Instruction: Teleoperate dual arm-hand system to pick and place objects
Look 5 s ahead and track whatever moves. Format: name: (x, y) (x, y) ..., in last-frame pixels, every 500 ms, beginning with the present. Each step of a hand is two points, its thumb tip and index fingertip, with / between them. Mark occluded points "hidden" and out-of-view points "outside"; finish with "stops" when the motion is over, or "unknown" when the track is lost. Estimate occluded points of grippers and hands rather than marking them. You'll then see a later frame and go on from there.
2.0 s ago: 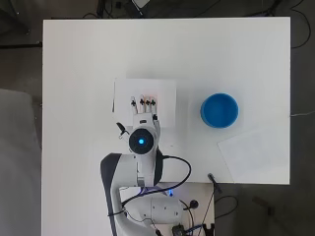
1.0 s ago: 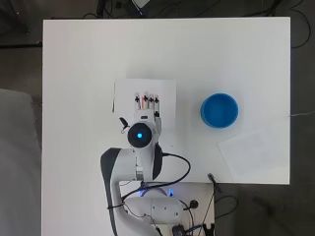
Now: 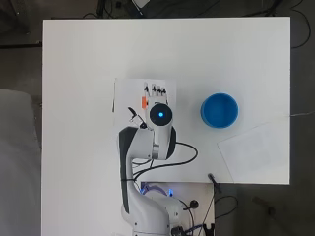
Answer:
orange cube: (148, 102) (148, 102) (148, 102) (148, 102) (148, 102) (150, 105) (152, 108) (154, 112) stops
five-fingered robot hand: (129, 107)/(146, 83) (130, 105)/(147, 84) (131, 104)/(148, 84) (132, 105)/(149, 86) (132, 106)/(145, 87) (134, 105)/(147, 86) (136, 103)/(150, 83) (138, 101)/(153, 81) (136, 100)/(154, 80) (133, 104)/(151, 84) (130, 113)/(148, 92)

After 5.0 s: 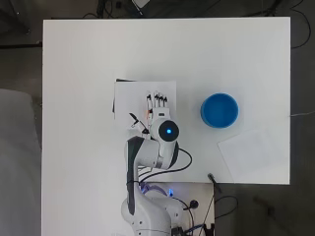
five-fingered robot hand: (130, 113)/(148, 92) (132, 110)/(151, 88) (135, 106)/(155, 88) (136, 108)/(154, 90) (142, 109)/(151, 97) (153, 105)/(160, 97) (167, 100)/(175, 92) (182, 94)/(190, 86) (196, 93)/(205, 85) (206, 94)/(216, 86) (205, 96)/(215, 89)

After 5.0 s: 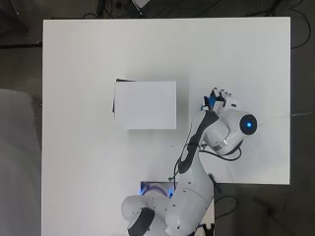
five-fingered robot hand: (205, 96)/(215, 89) (194, 93)/(221, 79) (195, 91)/(223, 76) (191, 87)/(220, 72) (188, 84)/(217, 68) (178, 87)/(206, 67) (159, 88)/(184, 63) (133, 91)/(156, 63) (132, 88)/(152, 59) (132, 85)/(152, 57) (135, 84)/(153, 57)

